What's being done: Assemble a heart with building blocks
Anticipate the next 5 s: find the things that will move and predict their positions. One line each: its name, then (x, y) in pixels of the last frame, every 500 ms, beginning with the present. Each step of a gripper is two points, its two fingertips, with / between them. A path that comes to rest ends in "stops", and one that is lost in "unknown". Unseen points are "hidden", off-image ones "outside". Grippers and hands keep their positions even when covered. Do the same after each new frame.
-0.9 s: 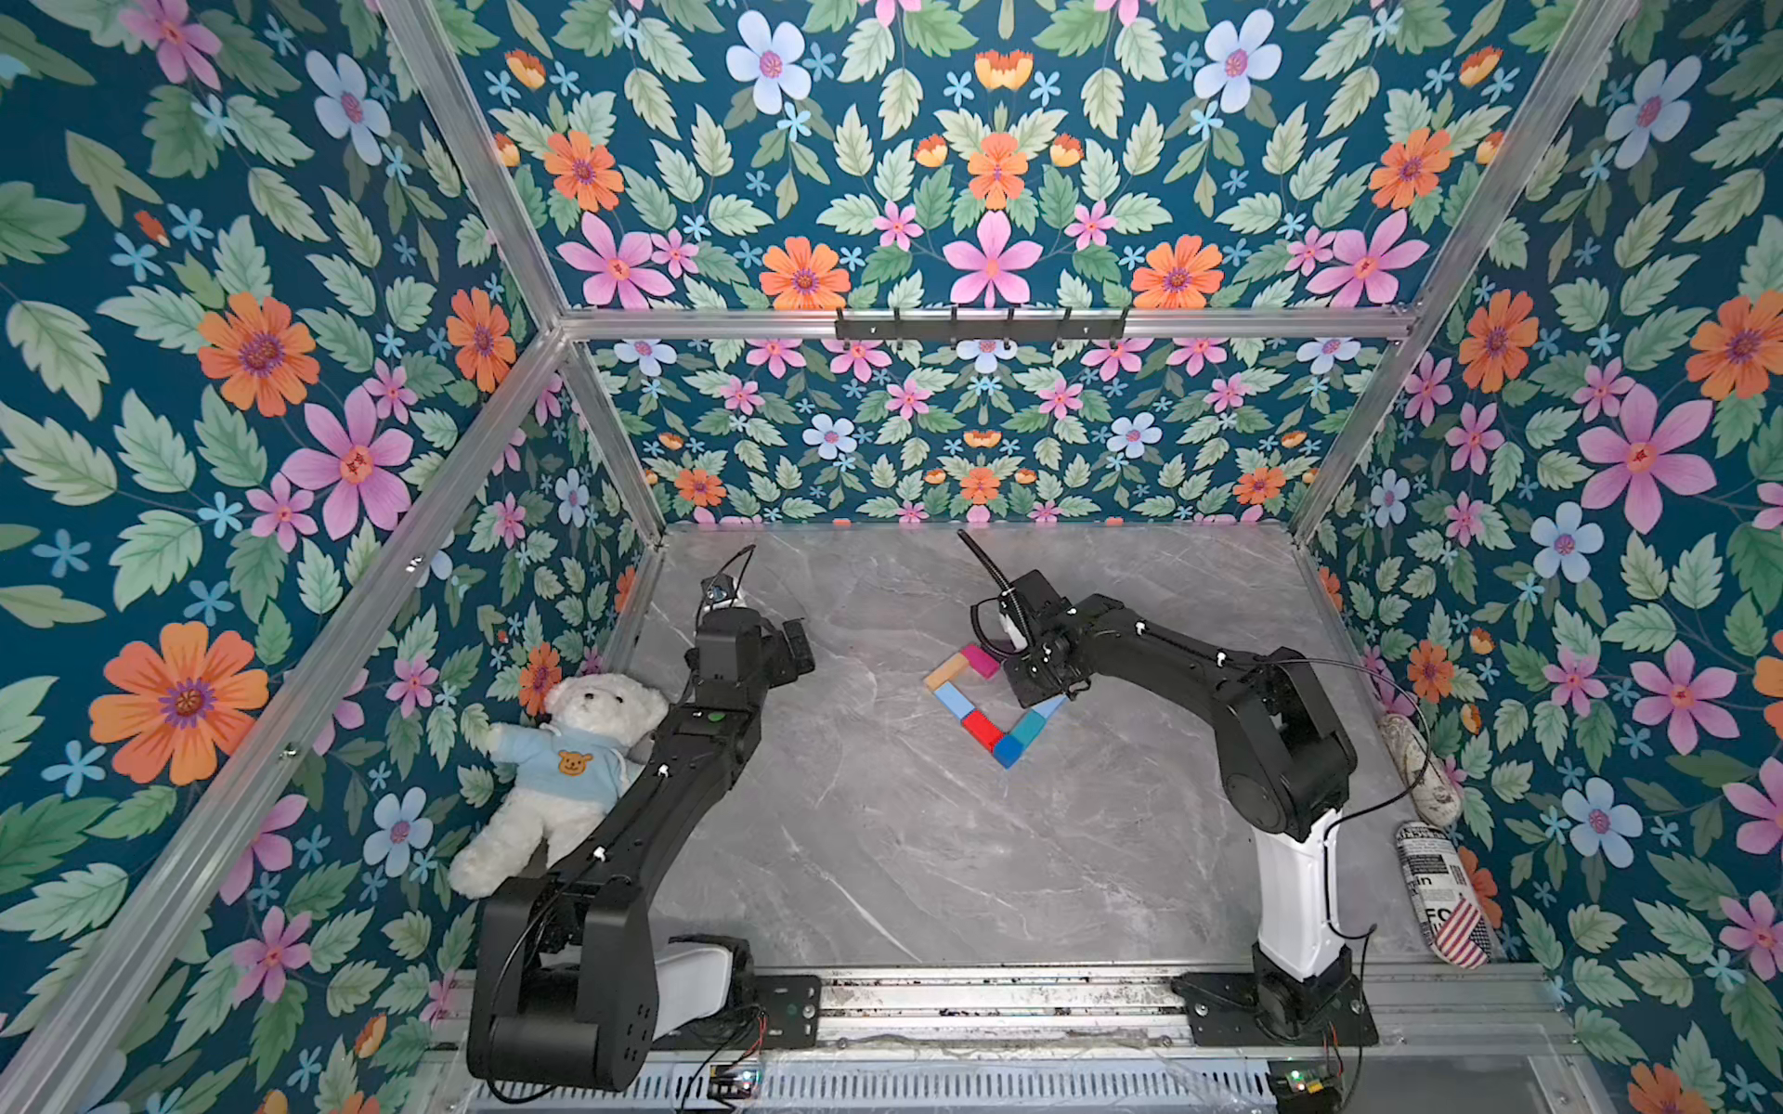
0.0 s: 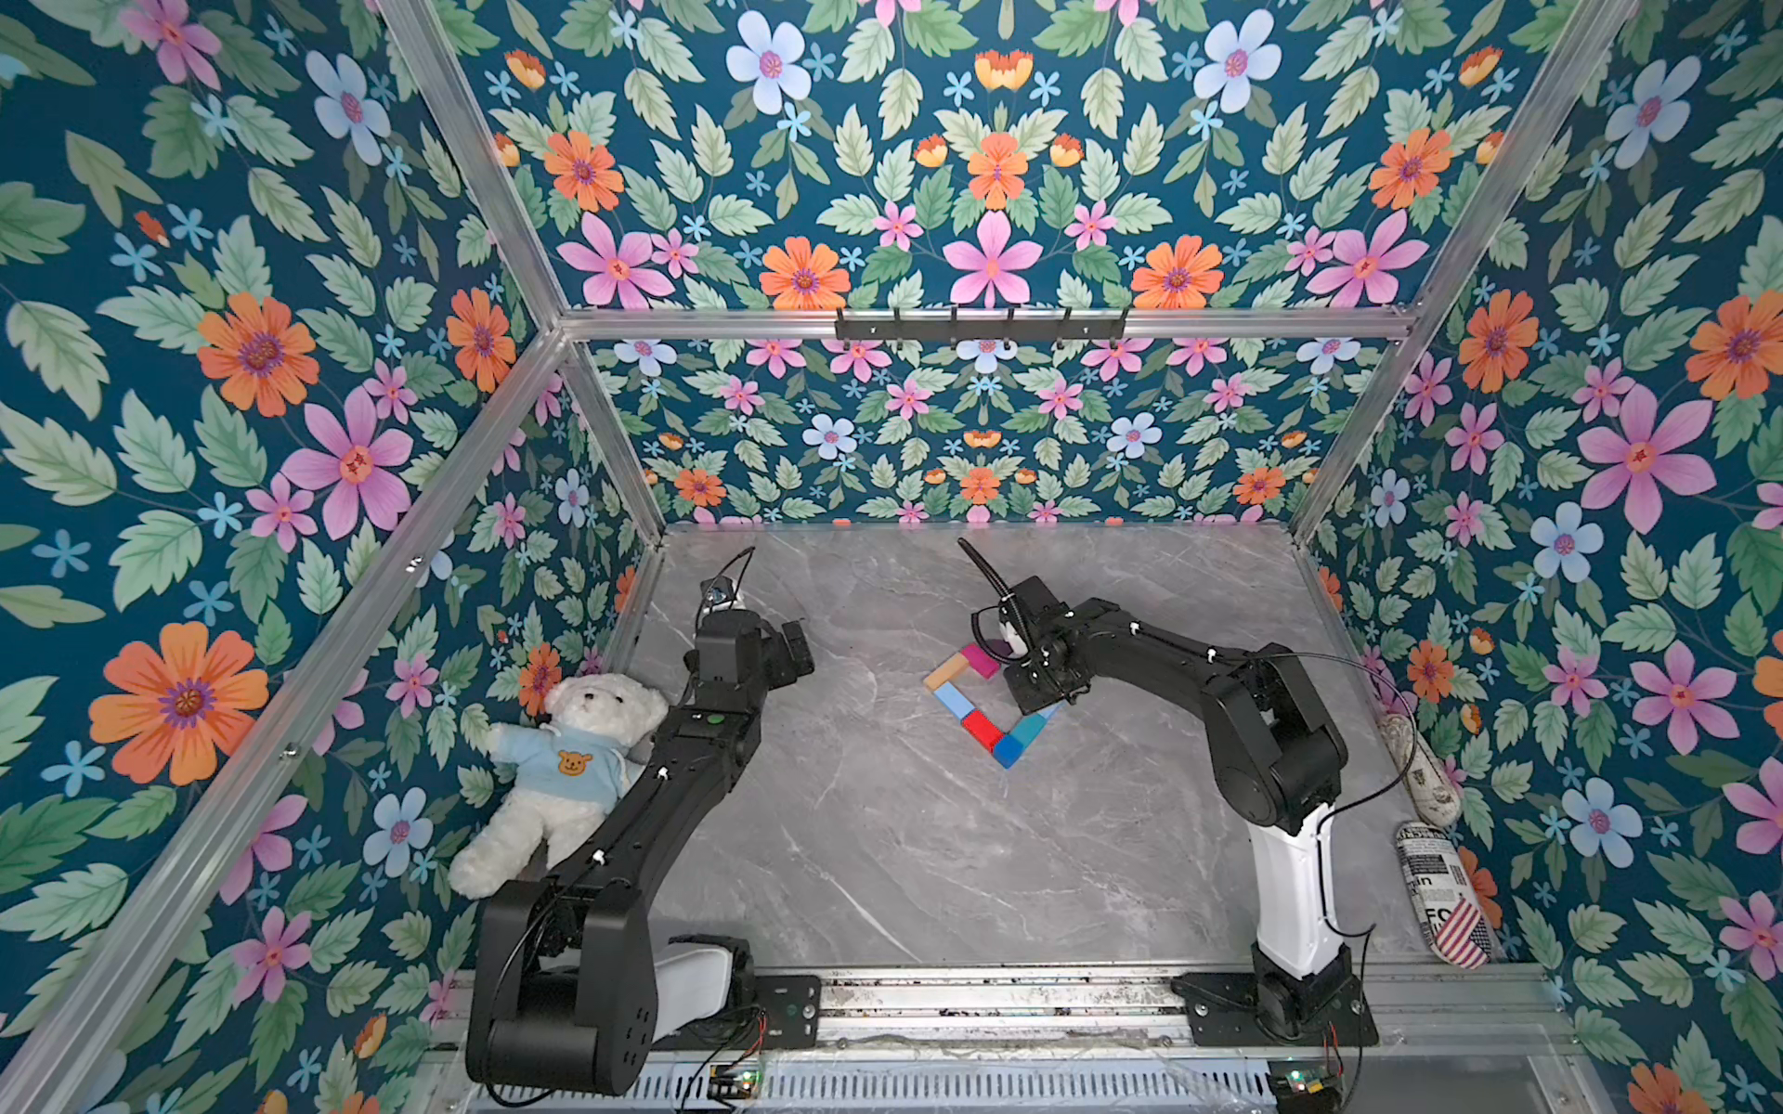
robot's left gripper: (724, 647)/(793, 627) (723, 648)/(792, 628) (722, 649)/(790, 629) (726, 650)/(793, 630) (726, 648)/(794, 628) (724, 649)/(792, 629) (723, 649)/(791, 629) (720, 649)/(789, 628) (698, 631)/(768, 608) (616, 709)/(685, 669) (631, 726)/(695, 693)
robot's right gripper: (1033, 695)/(1033, 695) (1034, 697)/(1034, 697) (1032, 660)/(1032, 660) (1064, 709)/(1064, 709) (1061, 729)/(1061, 729) (1056, 728)/(1056, 728) (1053, 724)/(1053, 724) (1062, 708)/(1062, 708) (1153, 612)/(1222, 619) (1236, 695)/(1299, 730) (1230, 726)/(1300, 748)

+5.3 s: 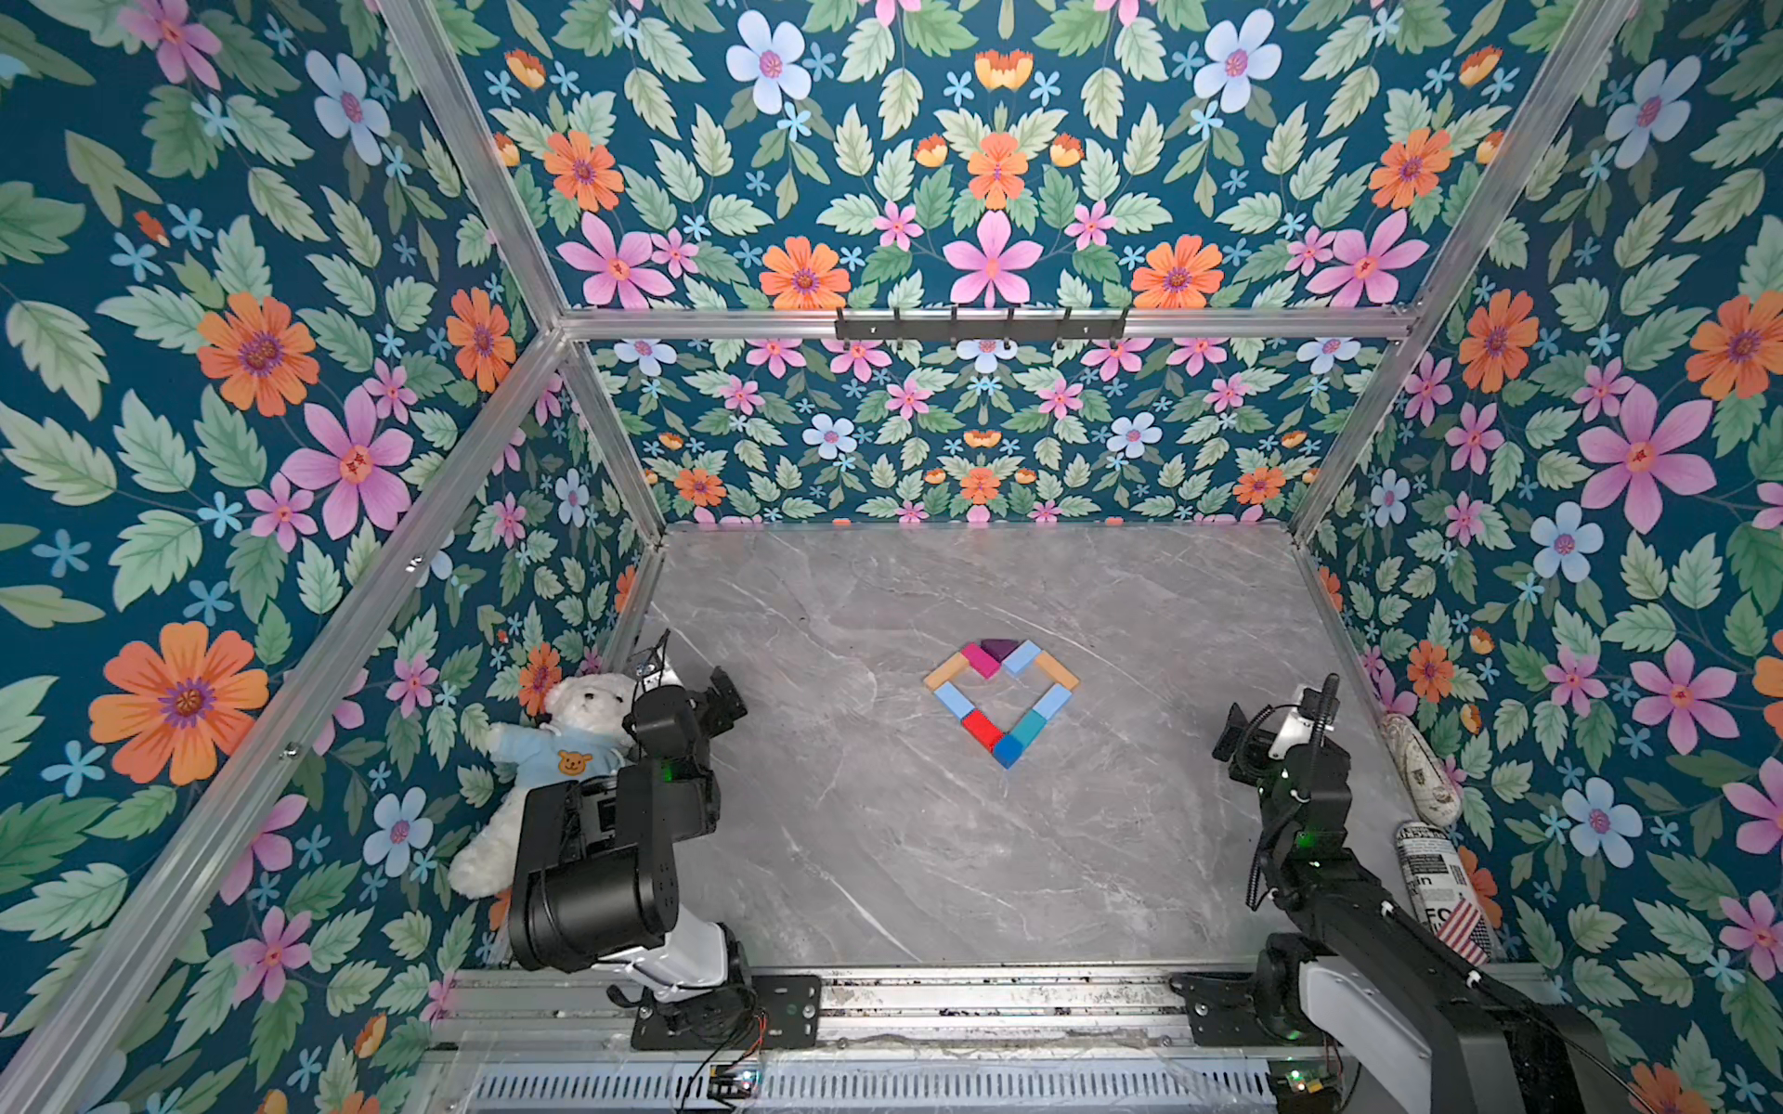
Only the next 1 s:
robot's left gripper: (655, 699)/(717, 670) (710, 679)/(777, 672) (707, 675)/(775, 667)
robot's right gripper: (1234, 709)/(1302, 729) (1231, 684)/(1294, 704) (1232, 669)/(1298, 688)

